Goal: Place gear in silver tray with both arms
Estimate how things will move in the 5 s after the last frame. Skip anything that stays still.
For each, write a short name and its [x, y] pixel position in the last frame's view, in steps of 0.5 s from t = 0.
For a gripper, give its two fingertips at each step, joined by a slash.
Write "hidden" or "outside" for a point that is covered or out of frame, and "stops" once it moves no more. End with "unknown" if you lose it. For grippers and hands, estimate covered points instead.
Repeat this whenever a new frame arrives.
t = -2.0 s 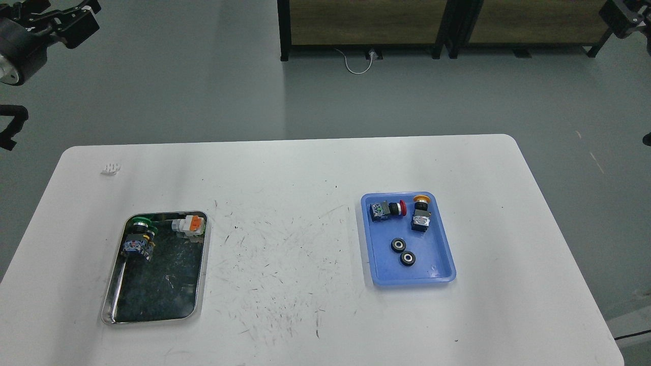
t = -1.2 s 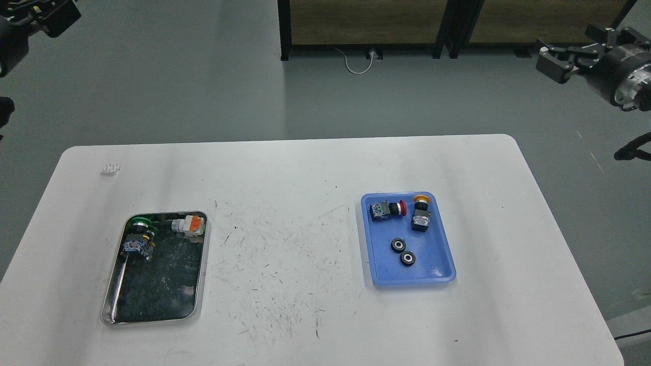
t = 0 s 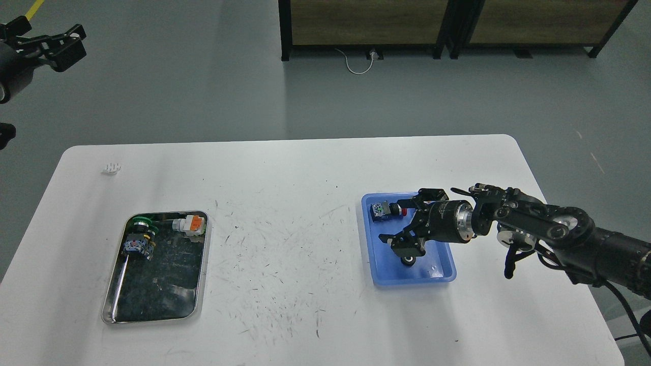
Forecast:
small black gear: [398, 245] [398, 245] [398, 245] [398, 245] [398, 245] [398, 245] [398, 246] [401, 227] [348, 215] [312, 261] [297, 275]
robot's right gripper: [384, 193]/[404, 219] [386, 210]/[408, 235] [388, 212]/[407, 233] [390, 217]/[409, 237] [389, 222]/[405, 238] [390, 224]/[402, 236] [394, 228]/[401, 236] [398, 208]/[405, 216] [345, 193]/[353, 201] [304, 242]/[314, 247] [284, 258]/[302, 264]

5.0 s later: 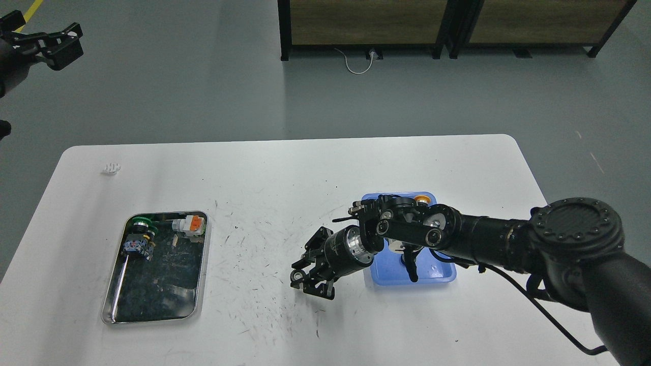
small black gear: [297, 276] [294, 284] [294, 284] [294, 284] [294, 284] [294, 284] [294, 284] [294, 284] [294, 284] [297, 280] [254, 240]
robot's left gripper: [48, 4]/[64, 53] [49, 7]/[63, 56] [128, 34]/[130, 77] [258, 170]/[243, 199] [304, 251]/[286, 276] [318, 268]/[299, 292] [311, 269]/[293, 289] [309, 275]/[295, 291] [304, 278]/[295, 287] [305, 278]/[301, 282] [273, 227]/[270, 233]
robot's right gripper: [283, 258]/[302, 265] [276, 241]/[301, 251] [370, 132]/[387, 154] [475, 53]/[484, 84] [492, 44]/[500, 76] [492, 46]/[499, 78] [492, 47]/[499, 79] stops

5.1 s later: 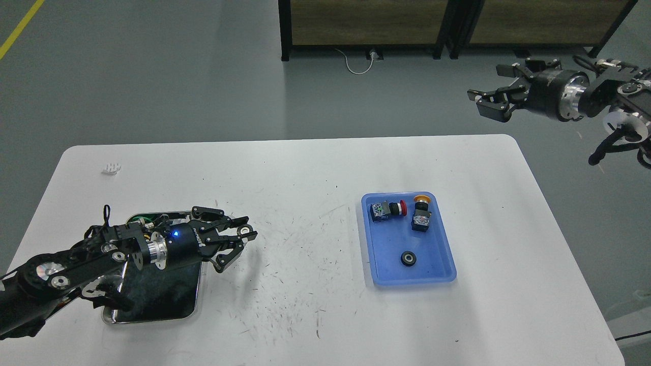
small black gear: [244, 231] [192, 243] [176, 263] [170, 271] stops
robot's left gripper: [257, 228]/[253, 234] [202, 244]/[198, 250] [185, 258]/[180, 265] [178, 258]/[166, 275] [165, 190]/[155, 219] [145, 117]/[139, 151] [135, 100]/[129, 134] [125, 94]/[120, 129] [115, 90]/[110, 126] [110, 87]/[106, 123] [108, 84]/[103, 120]
robot's right gripper: [489, 52]/[497, 83] [487, 53]/[495, 85] [482, 54]/[491, 85] [477, 57]/[486, 88] [442, 86]/[455, 114] [397, 180]/[417, 201] [394, 225]/[417, 242] [399, 233]/[423, 249] [394, 234]/[414, 247] [397, 238]/[409, 245] [403, 231]/[410, 236]

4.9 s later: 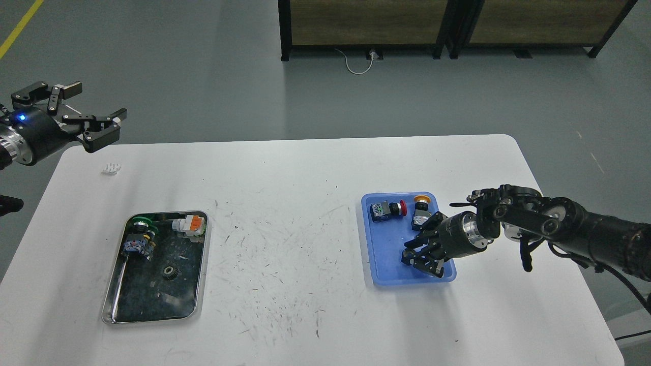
small black gear: [409, 255] [376, 216] [316, 256] [304, 269] [307, 266] stops
robot's left gripper: [108, 84]/[104, 121] [107, 84]/[103, 121] [114, 84]/[108, 121] [114, 83]/[109, 120] [114, 83]/[109, 120] [171, 98]/[167, 132] [269, 163]/[258, 193] [311, 217]/[296, 243] [325, 238]/[310, 264] [314, 243]/[298, 267] [313, 249]/[298, 270]
robot's right gripper: [402, 236]/[409, 240] [360, 201]/[368, 206] [299, 239]/[309, 242] [292, 252]/[310, 255] [287, 230]/[311, 236] [372, 113]/[390, 132] [452, 50]/[465, 77] [461, 45]/[473, 73] [461, 50]/[473, 77] stops

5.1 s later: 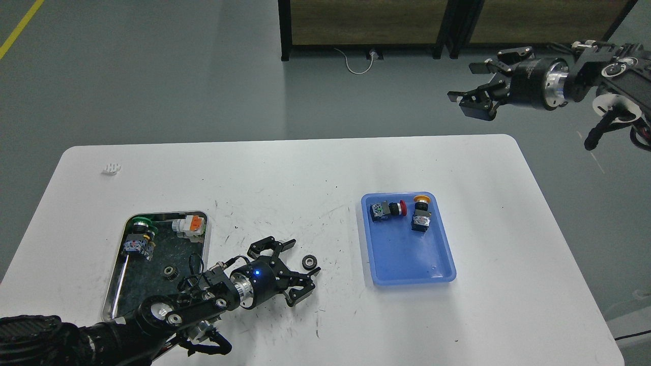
small black gear: [309, 262] [305, 248] [300, 228] [276, 210] [187, 214] [162, 259] [159, 281] [153, 293] [150, 278] [150, 285] [155, 296]
robot's left gripper: [313, 249]/[298, 269] [314, 255]/[305, 268] [313, 259]/[312, 261] [287, 204]/[286, 206] [189, 210]/[187, 212] [172, 258]/[170, 261] [165, 283]/[164, 286] [163, 288]/[154, 305] [158, 261]/[145, 288] [160, 271]/[145, 303] [163, 290]/[156, 303]
robot's right gripper: [461, 52]/[473, 79] [462, 54]/[475, 81] [462, 59]/[476, 85] [464, 63]/[477, 89] [463, 75]/[476, 101] [454, 81]/[468, 106] [438, 81]/[453, 106] [439, 80]/[453, 104] [444, 68]/[457, 94] stops

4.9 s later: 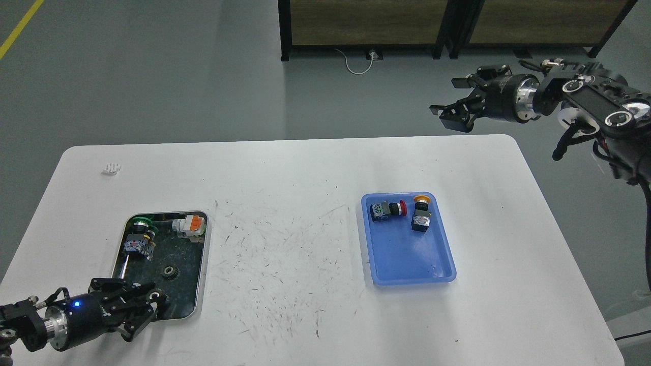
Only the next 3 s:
robot's left gripper: [161, 295]/[159, 298] [159, 271]/[145, 306] [144, 207]/[135, 241] [120, 78]/[119, 120] [121, 11]/[129, 60] outside/[132, 40] outside/[139, 34]
robot's right gripper: [443, 68]/[456, 94] [443, 68]/[457, 95] [452, 54]/[465, 85] outside/[522, 35] outside/[566, 16] outside/[571, 22] outside/[571, 12]

